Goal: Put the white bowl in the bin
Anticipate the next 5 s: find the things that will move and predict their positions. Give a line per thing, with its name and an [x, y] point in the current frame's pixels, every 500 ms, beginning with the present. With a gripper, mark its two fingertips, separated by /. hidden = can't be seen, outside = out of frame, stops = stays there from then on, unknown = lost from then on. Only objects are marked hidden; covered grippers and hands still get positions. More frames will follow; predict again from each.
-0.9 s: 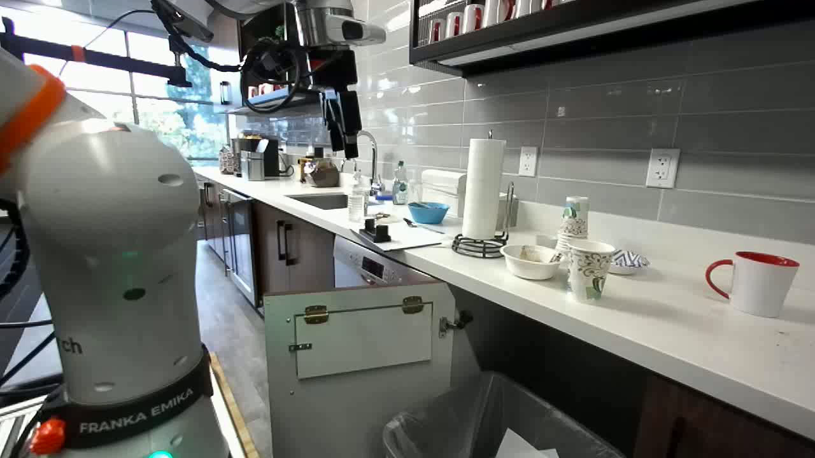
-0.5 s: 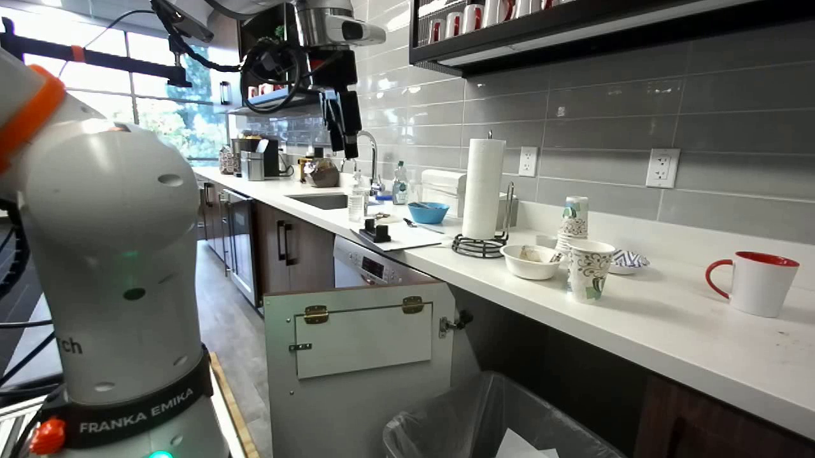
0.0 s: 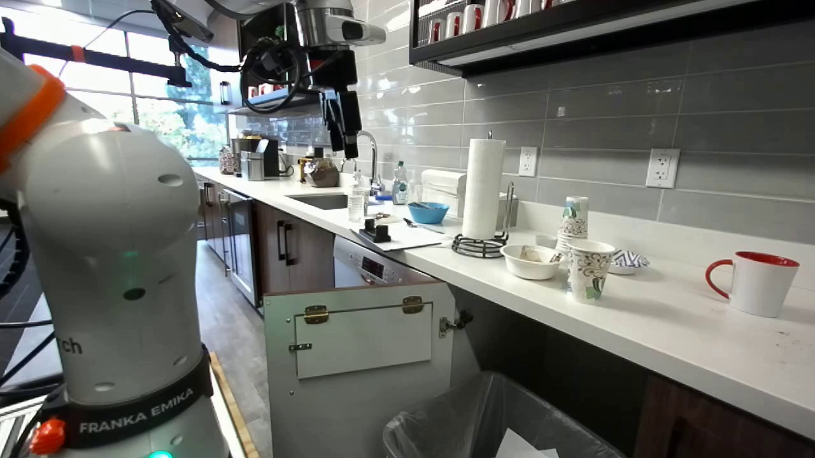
gripper: [355, 159]/[341, 153] [391, 154]/[381, 145] [461, 173]/[455, 159] [482, 199]/[474, 185] [494, 229]/[486, 214] [500, 236]/[493, 221] [516, 255]/[507, 239] [524, 264]/[513, 247] [529, 269]/[521, 257] stops

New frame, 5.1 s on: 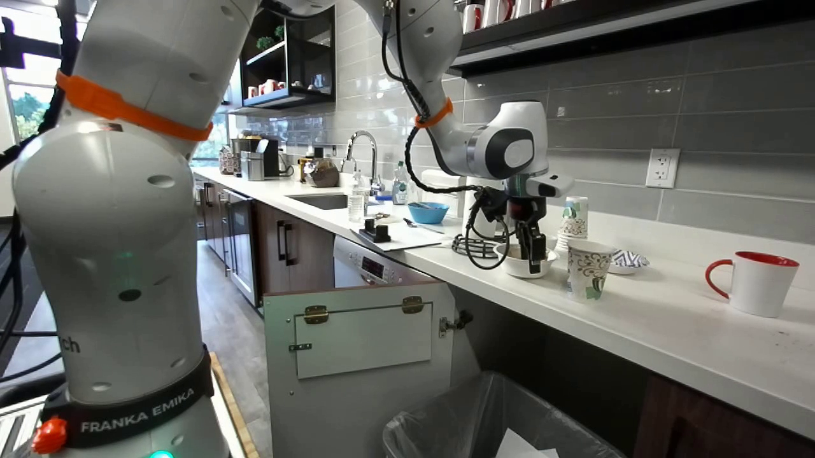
white bowl: [525, 260] [519, 257] [513, 254] [482, 257] [440, 274] [445, 295] [463, 313] hidden hidden hidden hidden
gripper: [535, 271]/[526, 259] [534, 269]/[532, 266] [533, 260]/[531, 258] [499, 259]/[497, 257] [460, 274]/[458, 271] [446, 306]/[445, 303] [470, 320]/[470, 314] [479, 329]/[480, 303] [456, 323]/[451, 294] [451, 282]/[431, 271] [476, 234]/[444, 235]

